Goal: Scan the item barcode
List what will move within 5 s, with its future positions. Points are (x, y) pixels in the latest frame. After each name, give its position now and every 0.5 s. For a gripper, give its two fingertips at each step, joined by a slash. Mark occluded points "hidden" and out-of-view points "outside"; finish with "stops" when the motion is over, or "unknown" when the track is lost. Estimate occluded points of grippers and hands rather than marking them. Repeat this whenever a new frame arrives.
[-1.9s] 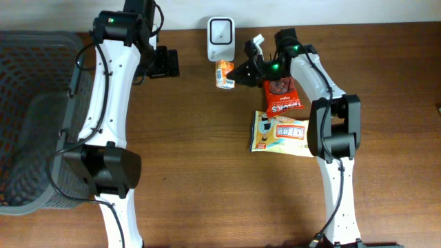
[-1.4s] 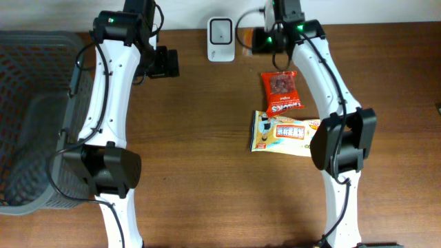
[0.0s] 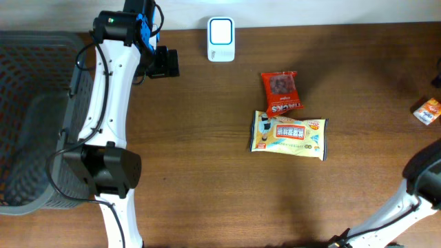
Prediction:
red candy packet: (282, 93) (280, 86) (278, 81) (277, 77) (284, 82) (293, 89) (285, 93) (274, 97) (271, 93) (283, 81) (223, 110)
right gripper: (434, 84)/(440, 66) (351, 92)/(357, 78) (284, 95)/(291, 86) (285, 82)/(291, 74) (286, 85)/(296, 81) (287, 92)/(302, 93) (277, 90)/(292, 90) (265, 85)/(277, 85) (264, 81)/(274, 80) (278, 76)/(288, 76) (222, 83)/(243, 101)

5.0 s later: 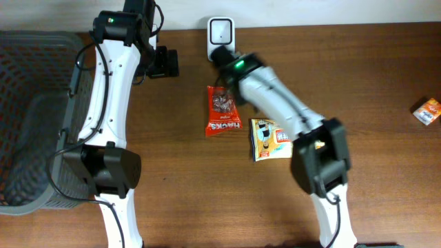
red candy packet: (223, 110) (223, 110) (225, 110) (227, 110) (229, 110) (232, 122) (232, 114) (225, 107) (222, 104) (223, 104) (215, 99)
left gripper: (175, 63)/(138, 63) (210, 100)/(195, 88) (233, 119)/(224, 102) (247, 127)/(236, 108) (260, 135)/(247, 114) (236, 125)/(222, 123) (241, 95)/(209, 94) (239, 96)/(213, 95) (224, 71)/(192, 69) (200, 55)/(170, 54) (210, 85)/(203, 80)
right gripper: (222, 83)/(243, 101) (319, 82)/(342, 96) (358, 81)/(382, 94) stops

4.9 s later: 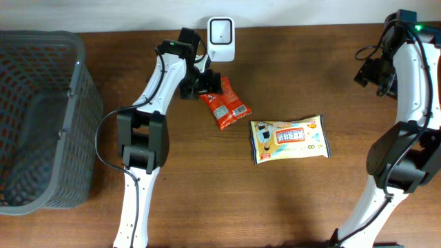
red candy packet: (225, 103) (174, 83) hidden (216, 122) (216, 122) (215, 95) (213, 62) (211, 29) (360, 13) hidden hidden
left gripper: (218, 90)/(211, 84) (179, 67)/(172, 65) (193, 72)/(186, 70) (209, 72)/(179, 70) (174, 64)/(141, 63) (165, 62)/(132, 62) stops
right gripper: (358, 81)/(382, 94) (358, 81)/(382, 94) (358, 81)/(382, 94) (358, 81)/(382, 94) (271, 84)/(298, 102) (239, 71)/(260, 83) (227, 54)/(240, 56) (215, 37)/(219, 30) (351, 19)/(358, 16) (366, 55)/(390, 67) (311, 109)/(346, 123)

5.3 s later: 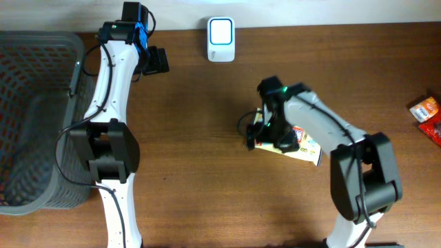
large yellow packet: (288, 136) (287, 136) (296, 138) (188, 92) hidden (214, 108) (226, 107) (234, 107) (233, 107) (202, 91) (125, 51)
left gripper: (165, 62)/(132, 62) (193, 76)/(160, 91) (270, 136)/(271, 124) (186, 84)/(184, 79) (191, 71)/(176, 67) (209, 80)/(185, 76) (224, 88)/(197, 87) (232, 99)/(212, 97) (223, 108)/(215, 101) (193, 96)/(191, 88) (131, 55)/(127, 50)
right gripper: (251, 145)/(284, 149) (357, 106)/(396, 128) stops

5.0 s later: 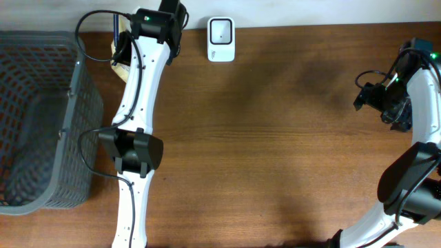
large yellow packet: (125, 51) (157, 70) (193, 90) (220, 101) (233, 103) (234, 103) (235, 99) (251, 81) (252, 59) (236, 37) (220, 14)
left gripper: (131, 55)/(127, 50) (166, 63)/(151, 58) (206, 70)/(179, 67) (222, 90)/(204, 90) (206, 72)/(177, 71) (200, 67)/(168, 65) stops
right gripper: (357, 106)/(396, 128) (357, 106)/(396, 128) (357, 106)/(396, 128) (357, 106)/(396, 128) (350, 96)/(383, 120) (278, 103)/(298, 120) (228, 104)/(238, 114) (244, 80)/(253, 86) (245, 58)/(254, 60) (234, 42)/(241, 41) (223, 25)/(227, 22)

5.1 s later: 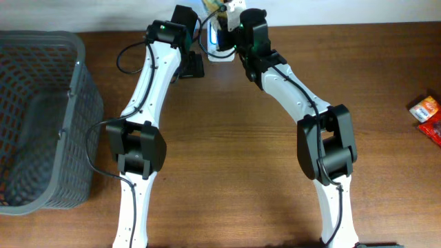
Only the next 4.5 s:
large yellow packet: (217, 10) (302, 55) (387, 101) (404, 110) stops
right gripper: (220, 22)/(225, 18) (317, 40)/(323, 35) (413, 58)/(421, 53) (352, 148)/(356, 130) (328, 175)/(331, 152) (325, 190)/(323, 160) (310, 175)/(331, 154) (301, 154)/(340, 146) stops

